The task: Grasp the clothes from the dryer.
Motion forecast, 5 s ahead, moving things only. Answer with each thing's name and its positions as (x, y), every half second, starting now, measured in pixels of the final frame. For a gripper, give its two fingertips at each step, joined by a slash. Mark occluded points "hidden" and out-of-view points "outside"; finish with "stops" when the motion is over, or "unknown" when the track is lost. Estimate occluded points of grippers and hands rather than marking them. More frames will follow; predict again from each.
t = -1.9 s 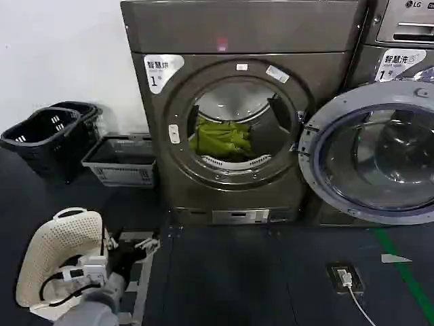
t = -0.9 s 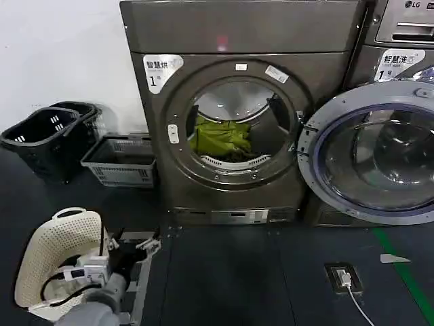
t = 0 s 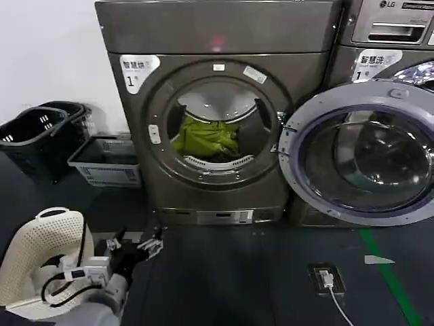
green garment: (207, 139) (200, 139) (191, 139) (182, 139) (174, 140) (174, 140) (173, 143) (171, 149) (169, 157) (167, 166) (165, 174)

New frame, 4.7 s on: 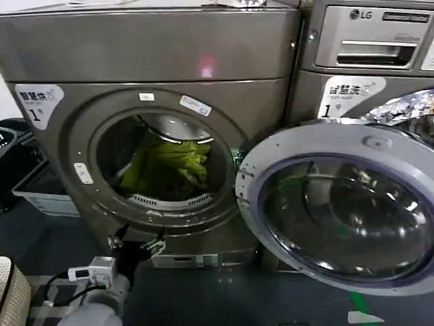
green garment: (166, 169) (164, 178) (162, 188) (157, 201) (154, 211) (154, 215) stops
black robot gripper: (127, 225)/(163, 228) (127, 226)/(163, 228) (127, 226)/(163, 228) (126, 226)/(163, 228) (129, 221)/(164, 222) (136, 206)/(167, 208) (138, 205)/(169, 205) (140, 204)/(171, 203) (132, 213)/(161, 217) (135, 221)/(164, 224) (143, 224)/(168, 227)

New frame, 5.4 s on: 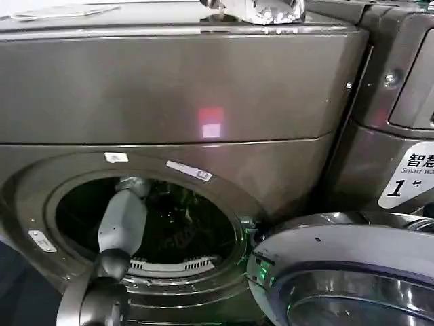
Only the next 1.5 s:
green garment: (161, 215) (163, 214) (171, 210) (174, 206)
black robot gripper: (163, 225)/(174, 225) (165, 221)/(172, 221) (178, 206)/(186, 206) (175, 199)/(183, 200)

